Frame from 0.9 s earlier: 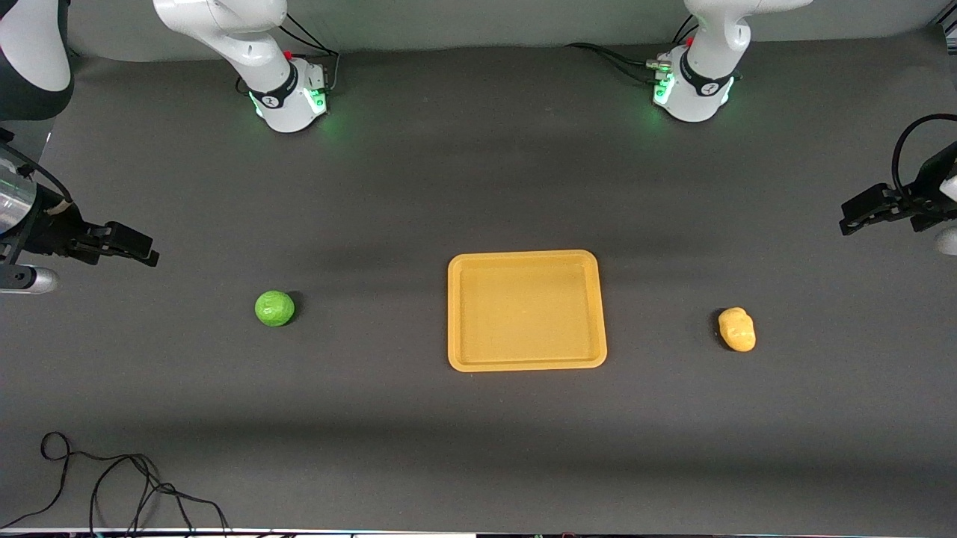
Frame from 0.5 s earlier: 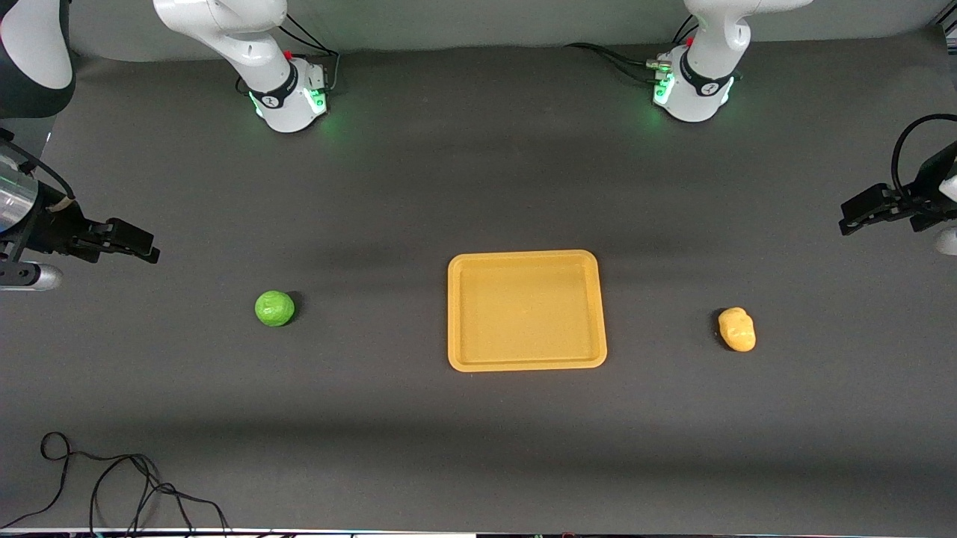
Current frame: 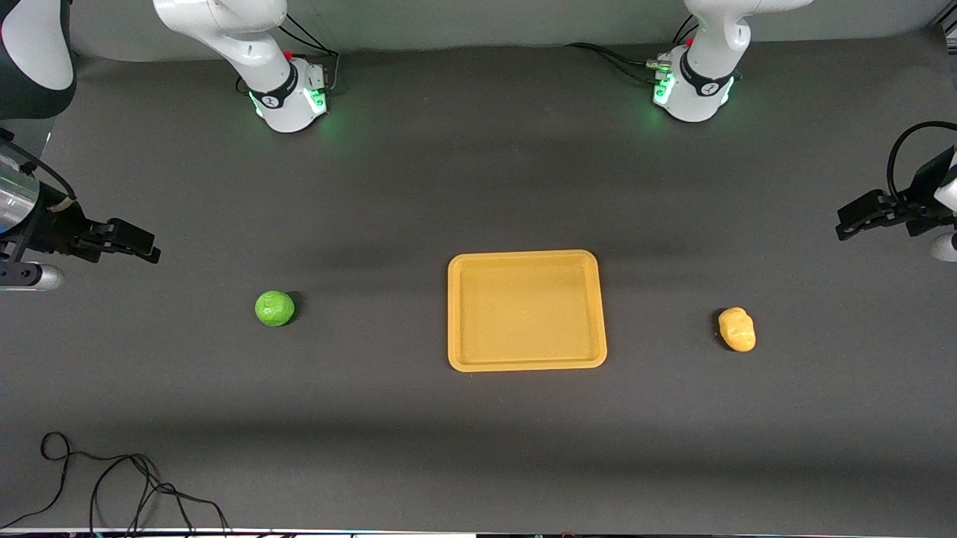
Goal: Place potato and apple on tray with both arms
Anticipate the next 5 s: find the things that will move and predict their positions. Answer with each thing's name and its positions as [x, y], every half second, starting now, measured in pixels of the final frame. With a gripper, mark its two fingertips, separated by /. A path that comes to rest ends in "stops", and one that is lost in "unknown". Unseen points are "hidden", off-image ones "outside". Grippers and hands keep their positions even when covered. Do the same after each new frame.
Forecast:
green apple: [274, 308] [274, 308] [274, 308] [274, 308] [274, 308] [274, 308] [274, 308] [274, 308] [272, 309] [317, 316] [404, 317]
yellow potato: [736, 329] [736, 329] [736, 329] [736, 329] [737, 329] [725, 329] [658, 317] hidden hidden [579, 309] [579, 309]
robot's left gripper: [842, 234]/[908, 230] [828, 250]/[891, 246] [792, 286]/[847, 283] [752, 315]/[798, 313] [716, 328]/[754, 326] [719, 332]/[746, 331] [643, 319]/[672, 315] [571, 304]/[598, 299] [560, 302]/[597, 297] [561, 307]/[602, 301] [650, 310]/[700, 304]
robot's right gripper: [101, 257]/[155, 257] [101, 258]/[155, 259] [110, 269]/[163, 270] [134, 282]/[186, 282] [185, 303]/[232, 303] [216, 313]/[258, 312] [247, 307]/[286, 305] [252, 307]/[290, 305] [255, 307]/[285, 308] [275, 309]/[309, 312] [395, 313]/[429, 317]

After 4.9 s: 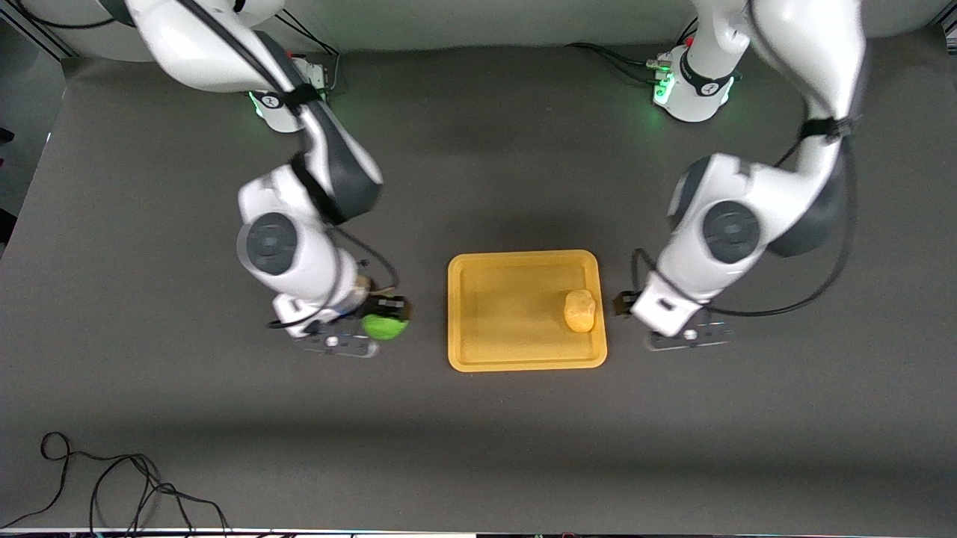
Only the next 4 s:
green apple: [384, 318] [510, 312] stops
robot's left gripper: [628, 313]/[676, 307] [773, 279]/[830, 278] [826, 241]/[888, 239] [830, 231]/[894, 230] [836, 227]/[901, 227] [832, 228]/[897, 229] [829, 227]/[895, 229] stops
robot's right gripper: [370, 313]/[404, 317] [491, 310]/[522, 315] [491, 315]/[521, 320] [496, 305]/[526, 309] [485, 307]/[524, 313] [406, 328]/[451, 335] [258, 312]/[305, 320] [112, 269]/[167, 273] [99, 240]/[151, 245]

